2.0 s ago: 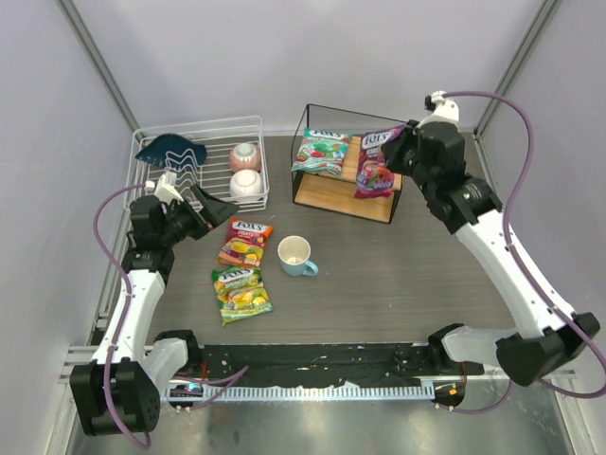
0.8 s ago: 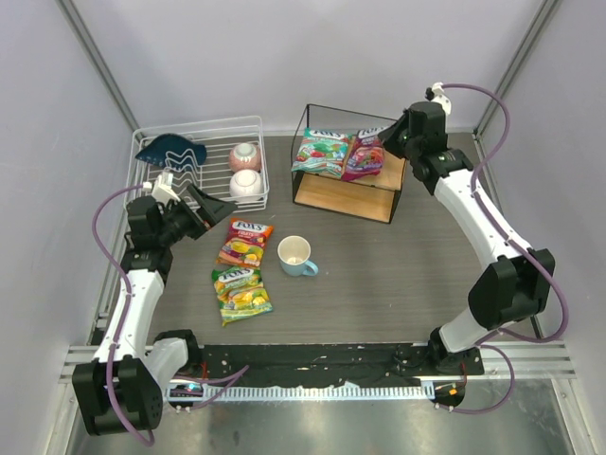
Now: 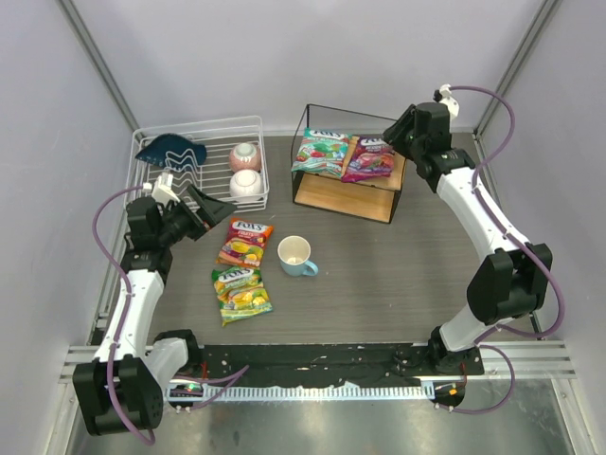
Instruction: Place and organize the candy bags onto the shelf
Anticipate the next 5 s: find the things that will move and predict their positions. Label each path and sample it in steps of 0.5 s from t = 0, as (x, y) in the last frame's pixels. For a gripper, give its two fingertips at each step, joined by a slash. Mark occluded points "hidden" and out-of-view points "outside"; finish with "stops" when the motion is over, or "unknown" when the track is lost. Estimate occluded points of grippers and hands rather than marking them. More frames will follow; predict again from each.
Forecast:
robot's right gripper: (387, 133)/(399, 141) (397, 121)/(411, 129) (374, 98)/(391, 103) (338, 141)/(352, 144) (335, 147)/(349, 150) (335, 150)/(344, 153) (341, 150)/(341, 150) (348, 154)/(348, 154) (347, 151)/(356, 154) (327, 159)/(335, 158) (307, 186)/(315, 184)

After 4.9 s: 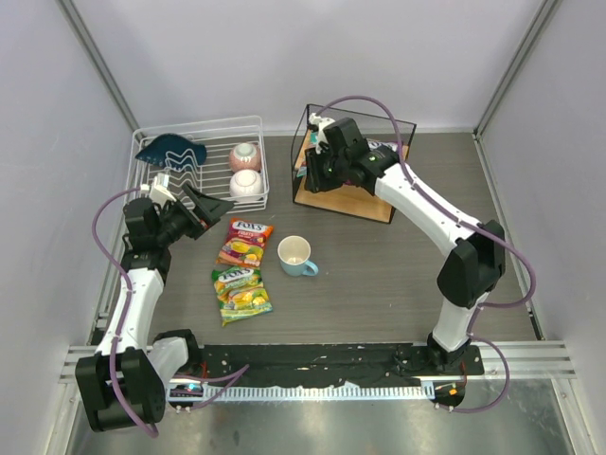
robot's left gripper: (218, 217)/(232, 203) (218, 217)/(232, 202) (218, 216)/(231, 202) (218, 216)/(231, 202) (218, 217)/(232, 203) (218, 217)/(231, 203) (215, 223)/(235, 209) (216, 234)/(240, 221) (216, 246)/(240, 234) (212, 251)/(236, 238) (212, 250)/(235, 237)
robot's right gripper: (307, 187)/(315, 185) (303, 185)/(311, 183) (304, 184)/(312, 182) (303, 175)/(311, 174) (305, 183)/(313, 181) (331, 202)/(340, 199) (349, 224)/(363, 221) (342, 251)/(354, 247) (342, 252)/(354, 249) (354, 244)/(368, 244) (353, 247)/(367, 247)

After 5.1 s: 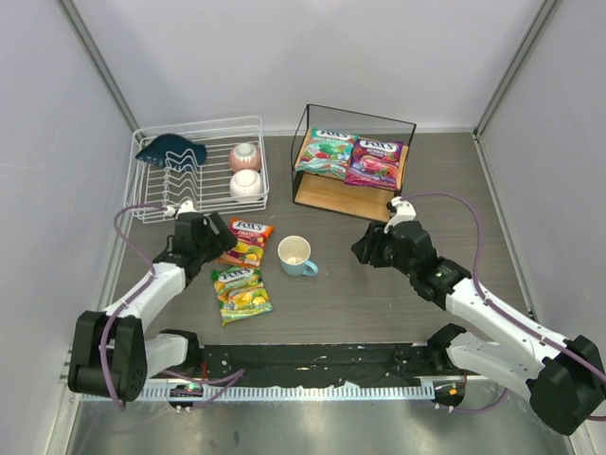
orange and red candy bag: (244, 243) (245, 241) (250, 237) (243, 231) (236, 220) (244, 204) (248, 208) (246, 214) stops
light blue mug: (296, 256) (296, 256) (296, 256) (296, 256) (296, 256) (296, 256) (296, 256) (296, 256) (296, 256) (296, 259) (296, 277)
robot's left gripper: (213, 250)/(235, 238) (220, 248)/(239, 239) (235, 239)/(235, 239) (235, 234)/(235, 234) (224, 215)/(225, 214) (236, 198)/(236, 198) (237, 203)/(237, 203) (235, 208)/(236, 208) stops
robot's right gripper: (353, 247)/(366, 247) (351, 249)/(364, 248) (351, 252)/(364, 251) (352, 254)/(365, 253) (353, 253)/(366, 252) (366, 247)/(381, 247) (332, 267)/(345, 260) (315, 271)/(328, 260) (306, 269)/(319, 258) (309, 271)/(311, 268) (310, 294)/(313, 290)

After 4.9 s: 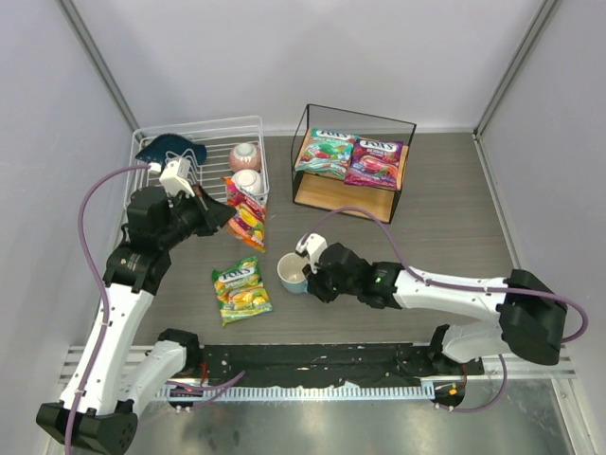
orange and red candy bag: (245, 214) (246, 217) (247, 218) (264, 217) (290, 225) (300, 243) stops
light blue mug: (295, 273) (301, 300) (301, 311) stops
robot's left gripper: (235, 208)/(235, 208) (236, 211)/(236, 211) (237, 211)/(237, 211) (253, 208)/(253, 208) (283, 216)/(283, 216) (285, 243)/(289, 240) (272, 254)/(289, 247) (263, 250)/(283, 245) (264, 246)/(283, 242) (278, 230)/(280, 230) (299, 236)/(299, 236)
robot's right gripper: (310, 289)/(312, 286) (316, 317)/(318, 313) (314, 327)/(323, 317) (323, 298)/(338, 287) (341, 276)/(362, 270) (341, 277)/(367, 273) (343, 265)/(367, 268) (322, 260)/(343, 263) (320, 249)/(339, 254) (326, 252)/(344, 257) (337, 248)/(355, 253)

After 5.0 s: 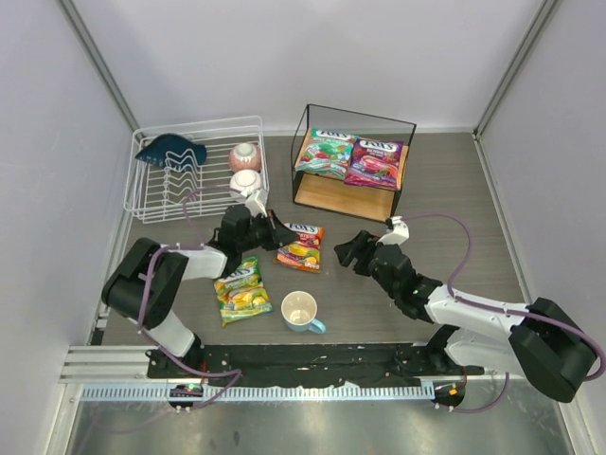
robot's left gripper: (299, 236)/(299, 235) (305, 235)/(305, 234) (306, 242)/(307, 242) (300, 236)/(304, 236) (277, 247)/(292, 246) (269, 252)/(285, 250) (270, 255)/(285, 254) (270, 259)/(284, 257) (268, 262)/(283, 261) stops
robot's right gripper: (336, 248)/(355, 253) (340, 253)/(359, 258) (342, 255)/(361, 260) (343, 254)/(362, 260) (329, 259)/(349, 262) (314, 253)/(333, 256) (310, 253)/(325, 256) (307, 260)/(321, 263) (306, 265)/(319, 269) stops

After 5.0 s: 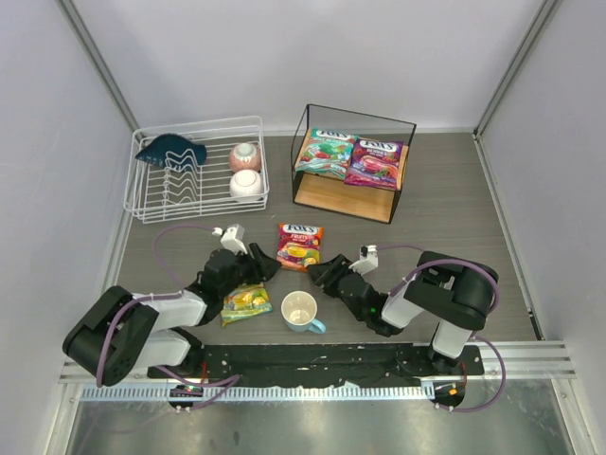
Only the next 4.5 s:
orange and red candy bag: (299, 247) (299, 247) (300, 247) (301, 247) (302, 248) (303, 248) (303, 248) (304, 248) (312, 242) (321, 240)
robot's left gripper: (269, 263)/(280, 262) (273, 265)/(283, 264) (273, 262)/(283, 261) (280, 261)/(281, 260) (283, 261)/(283, 261) (284, 262)/(284, 262) (284, 262)/(284, 262) (285, 262)/(285, 262) (293, 257)/(293, 257) (301, 247)/(301, 247)
robot's right gripper: (308, 266)/(319, 273) (309, 267)/(319, 273) (309, 267)/(319, 273) (313, 271)/(317, 273) (318, 272)/(319, 273) (317, 270)/(325, 272) (315, 267)/(321, 269) (319, 268)/(319, 268) (328, 259)/(328, 259) (337, 255)/(337, 255)

